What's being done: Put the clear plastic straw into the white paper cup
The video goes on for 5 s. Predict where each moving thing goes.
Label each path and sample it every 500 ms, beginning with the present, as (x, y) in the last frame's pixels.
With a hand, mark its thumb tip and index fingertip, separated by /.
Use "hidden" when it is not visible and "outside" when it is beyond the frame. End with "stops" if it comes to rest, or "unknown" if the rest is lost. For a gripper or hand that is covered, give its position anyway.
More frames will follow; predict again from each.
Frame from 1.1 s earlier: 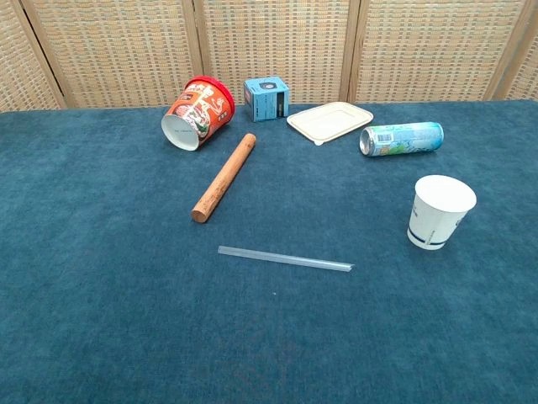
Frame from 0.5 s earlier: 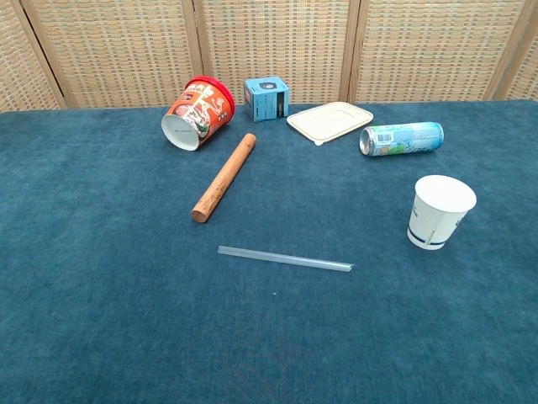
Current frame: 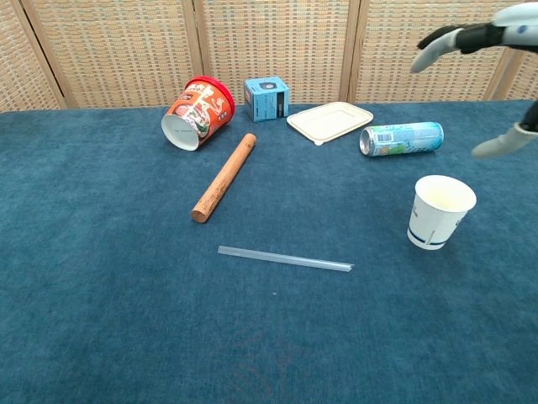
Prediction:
clear plastic straw: (286, 258) (286, 258) (286, 258) (286, 258) (286, 259) (278, 257) (258, 252) (276, 128) (365, 62) (405, 104) (425, 153)
five-fingered robot hand: (474, 153)/(414, 69) (340, 197)/(313, 154) (287, 241)/(277, 214) (269, 257)/(263, 238) (264, 263)/(259, 246) (255, 267)/(253, 251) (238, 262)/(240, 251) (254, 128)/(258, 117) (346, 51)/(352, 39) (388, 89)/(394, 75) (407, 134)/(410, 122)

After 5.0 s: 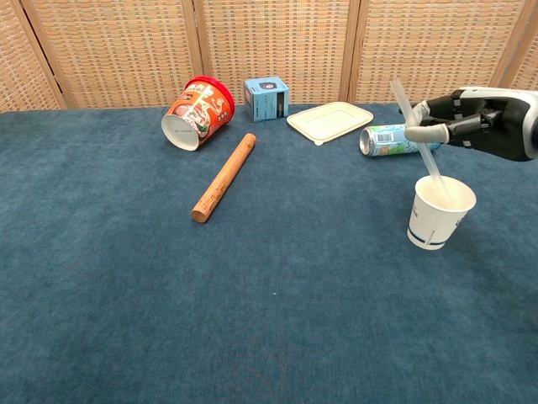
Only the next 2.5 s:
clear plastic straw: (425, 153) (428, 164) (426, 174) (425, 183) stops
five-fingered robot hand: (407, 134)/(410, 122) (412, 147)/(415, 133) (409, 162)/(412, 150) (417, 169)/(404, 132) (456, 163)/(430, 90) outside

